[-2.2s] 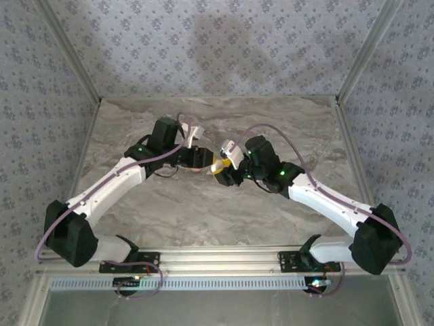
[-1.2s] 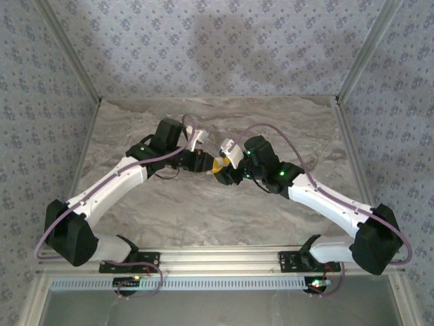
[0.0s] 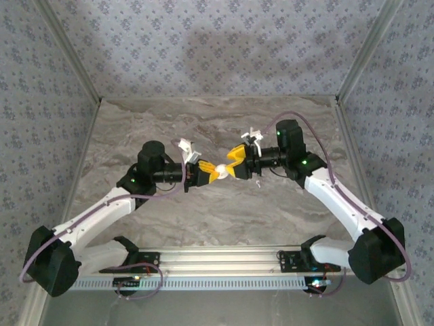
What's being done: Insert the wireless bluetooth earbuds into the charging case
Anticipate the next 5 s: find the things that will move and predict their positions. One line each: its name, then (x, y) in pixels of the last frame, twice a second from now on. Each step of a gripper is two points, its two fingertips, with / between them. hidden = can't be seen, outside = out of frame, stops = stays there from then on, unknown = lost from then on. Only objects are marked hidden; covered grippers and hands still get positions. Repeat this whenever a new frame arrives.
white charging case: (221, 171) (221, 172) (222, 173) (221, 175) (220, 178) (220, 180) (221, 180) (221, 180) (221, 178) (221, 177) (221, 181)
robot's left gripper: (217, 171)/(217, 173) (217, 172)/(218, 174) (217, 172)/(218, 175) (216, 174)/(218, 183) (218, 177)/(219, 186) (220, 181)/(220, 186) (220, 182)/(220, 186) (220, 182)/(220, 186) (220, 180)/(220, 184) (219, 179)/(220, 183) (219, 185)/(221, 188)
robot's right gripper: (226, 168)/(228, 158) (225, 172)/(224, 164) (225, 170)/(224, 167) (224, 172)/(224, 169) (222, 176)/(222, 173) (222, 178)/(222, 176) (222, 181)/(222, 171) (223, 180)/(224, 170) (231, 166)/(236, 157) (238, 162)/(246, 155) (259, 183)/(267, 181)

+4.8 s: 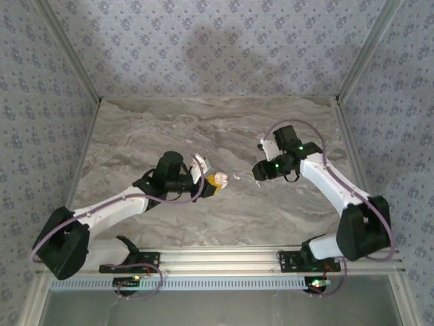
robot's right gripper: (255, 175)/(264, 172) (258, 182)/(266, 180) (255, 183)/(262, 181) (255, 185)/(260, 183) (253, 182)/(260, 179) (254, 182)/(261, 179) (254, 184)/(260, 181) (255, 184)/(259, 182) (255, 181)/(258, 180) (248, 167)/(251, 166) (234, 157)/(236, 156)

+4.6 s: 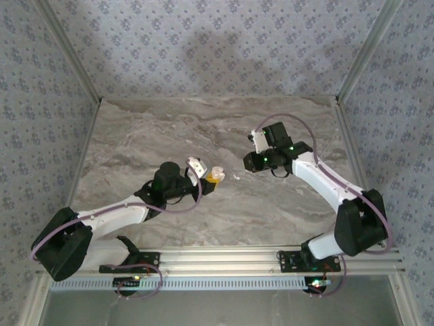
white charging case: (218, 175) (220, 172) (222, 170) (223, 169) (222, 168) (222, 168) (221, 168) (221, 167) stops
robot's left gripper: (216, 177)/(218, 180) (220, 175)/(222, 178) (221, 173)/(224, 176) (222, 172)/(224, 175) (221, 171)/(224, 175) (221, 170)/(223, 174) stops
robot's right gripper: (245, 164)/(248, 163) (231, 157)/(234, 156) (228, 163)/(231, 162) (227, 162)/(230, 161) (226, 163)/(229, 162) (225, 163)/(228, 162) (224, 164)/(227, 163) (220, 166)/(227, 164) (225, 164)/(233, 162) (224, 166)/(232, 163) (228, 166)/(236, 164)

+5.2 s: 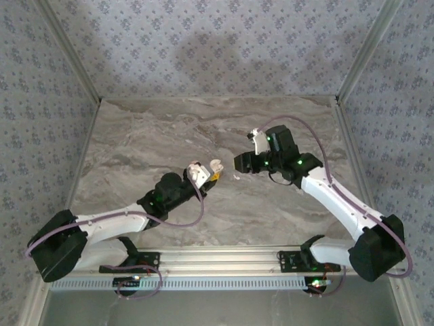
white charging case: (216, 167) (210, 170) (204, 172) (198, 174) (197, 173) (196, 172) (195, 171) stops
white earbud: (219, 168) (212, 170) (206, 173) (200, 174) (199, 173) (198, 172) (197, 172) stops
robot's left gripper: (214, 170)/(217, 173) (202, 177)/(205, 180) (198, 177)/(201, 180) (196, 177)/(200, 179) (194, 175)/(198, 178) stops
robot's right gripper: (234, 163)/(242, 161) (240, 172)/(248, 169) (237, 174)/(245, 171) (232, 173)/(239, 170) (230, 175)/(236, 173) (228, 176)/(234, 174) (228, 181)/(233, 179) (228, 186)/(233, 183) (234, 182)/(241, 180) stops

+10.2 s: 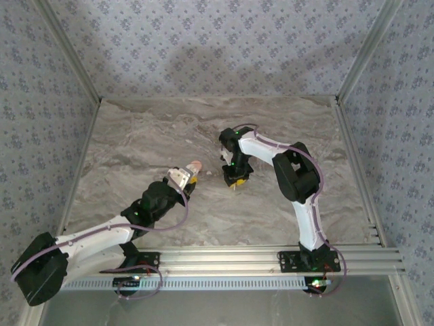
white charging case: (191, 171) (191, 171) (191, 171) (194, 174) (197, 176) (197, 177) (197, 176) (197, 176) (198, 176) (203, 175) (212, 171)
white earbud: (193, 172) (193, 172) (193, 172) (196, 174) (199, 176) (200, 176) (200, 175) (200, 175) (200, 176) (206, 174) (215, 171)
robot's left gripper: (191, 175)/(194, 177) (190, 175)/(194, 177) (190, 175)/(193, 177) (191, 176)/(194, 178) (195, 179)/(198, 181) (195, 179)/(198, 181) (195, 178)/(198, 181) (195, 178)/(198, 181) (195, 179)/(198, 181) (199, 180)/(202, 182) (211, 174)/(213, 176)
robot's right gripper: (232, 186)/(238, 184) (230, 186)/(237, 184) (231, 185)/(237, 184) (232, 185)/(236, 183) (226, 176)/(231, 175) (227, 183)/(234, 180) (228, 184)/(234, 182) (230, 184)/(234, 182) (231, 184)/(234, 183) (233, 174)/(235, 174) (231, 161)/(233, 160)

